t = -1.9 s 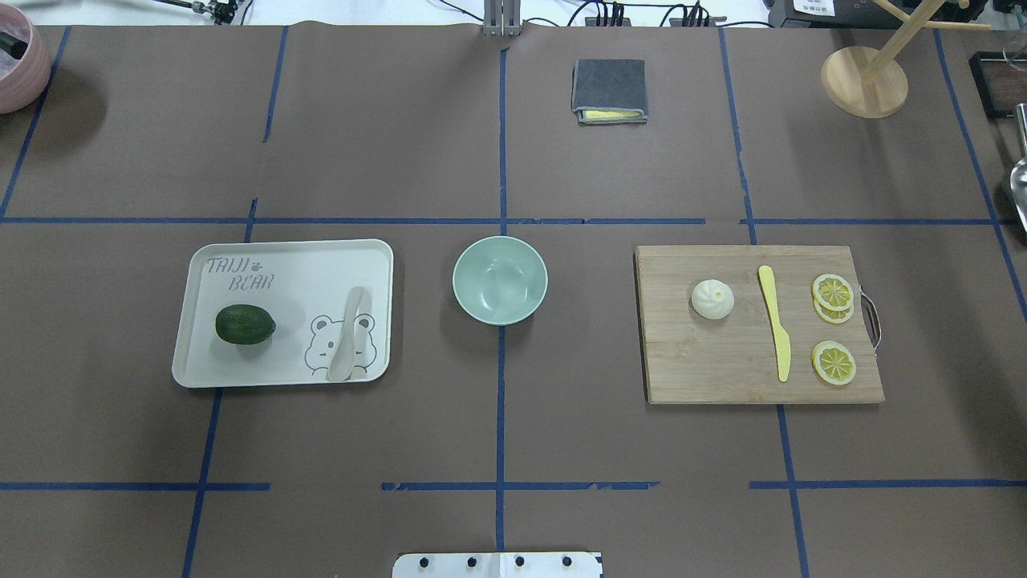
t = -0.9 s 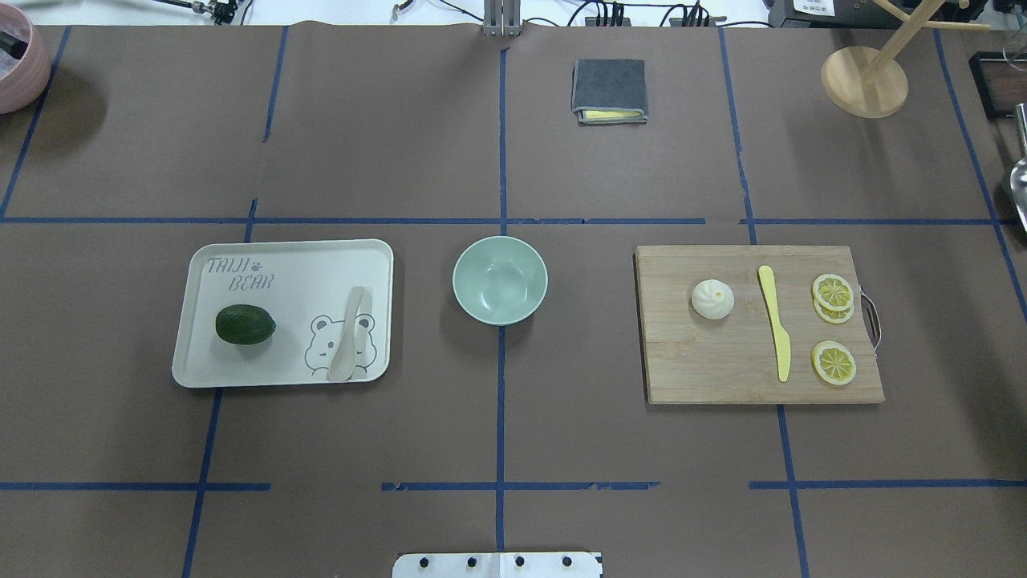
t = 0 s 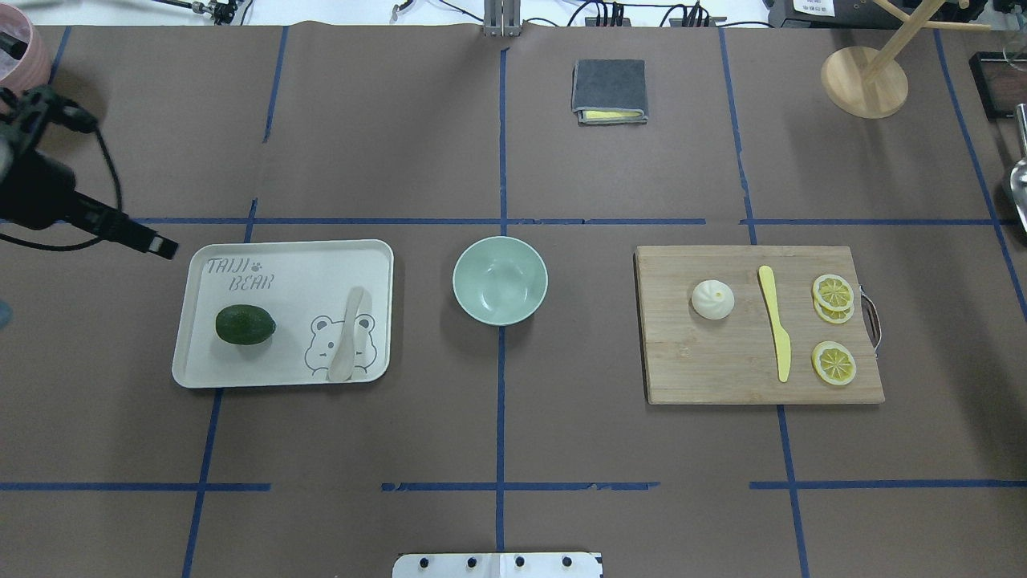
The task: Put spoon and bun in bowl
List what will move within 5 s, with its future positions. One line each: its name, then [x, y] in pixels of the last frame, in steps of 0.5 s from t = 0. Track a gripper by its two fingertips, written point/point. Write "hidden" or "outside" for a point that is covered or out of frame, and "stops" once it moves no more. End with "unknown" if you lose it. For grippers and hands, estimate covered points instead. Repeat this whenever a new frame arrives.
white ceramic spoon: [347, 336] [347, 336] [347, 336] [347, 336] [347, 336] [341, 338] [363, 324] [431, 285] [487, 256] [492, 261] [498, 267]
robot's left gripper: [139, 235]/[179, 254] [284, 265]/[334, 281] [317, 283]/[367, 300] [328, 299]/[374, 315] [333, 308]/[374, 322] [349, 316]/[357, 318] [363, 303]/[367, 304] [443, 258]/[448, 259] [503, 214]/[507, 215] [464, 222]/[489, 227] [368, 215]/[422, 232]
robot's right gripper: outside outside outside outside outside outside outside outside [1024, 236]/outside [947, 239]/[991, 239] [829, 260]/[877, 266]

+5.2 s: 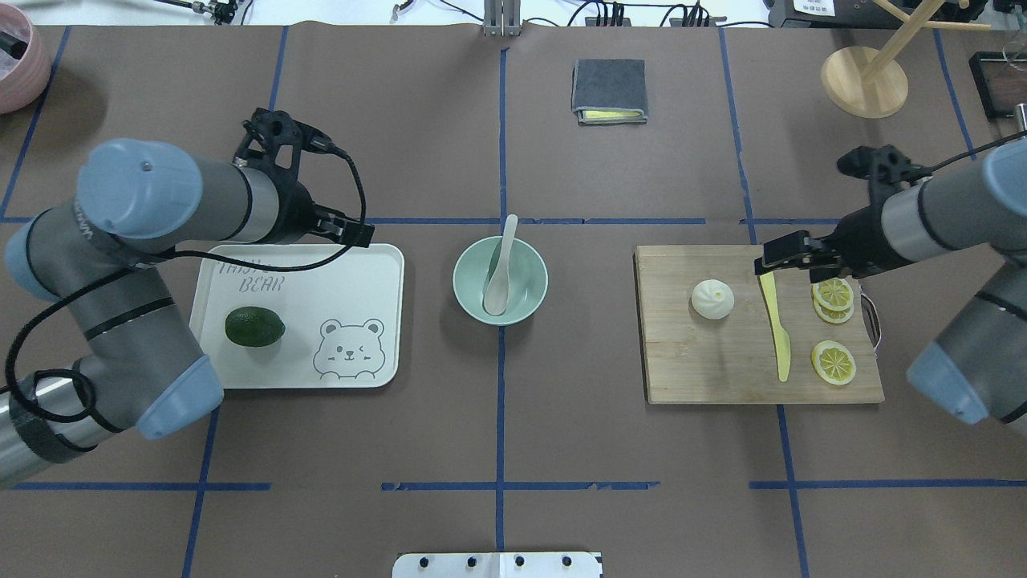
white steamed bun: [712, 299] [712, 299] [712, 299] [704, 299] [693, 298] [635, 293] [546, 286] [486, 285] stops
robot's left gripper: [318, 210]/[373, 231] [280, 210]/[334, 234] [279, 210]/[333, 235] [277, 211]/[331, 235] [276, 210]/[330, 235] [242, 203]/[297, 228] [131, 175]/[187, 208] [111, 170]/[167, 204] [106, 174]/[161, 209] [25, 166]/[76, 208] outside
robot's right gripper: [762, 268]/[813, 275] [698, 283]/[751, 290] [681, 294]/[734, 300] [686, 298]/[722, 302] [699, 301]/[703, 301] [634, 280]/[638, 281] [501, 267]/[505, 268] [487, 278]/[491, 279] [488, 276]/[536, 293] [639, 259]/[700, 276] [872, 234]/[936, 238]

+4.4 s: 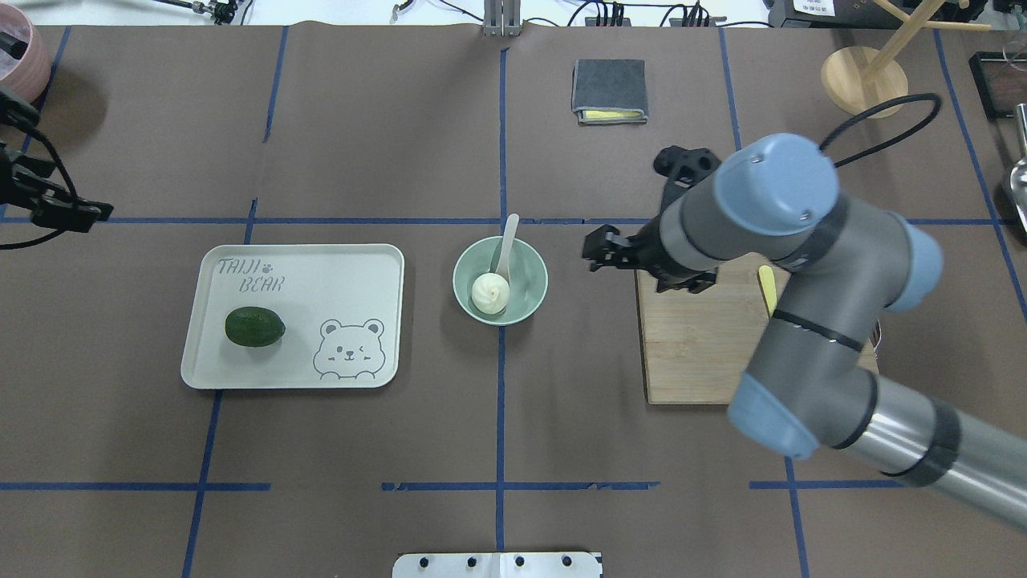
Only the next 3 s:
robot's left gripper: [52, 171]/[106, 211] outside outside outside outside outside outside
robot's right gripper: [591, 265]/[651, 284] [808, 232]/[871, 240] [1020, 264]/outside outside outside outside outside

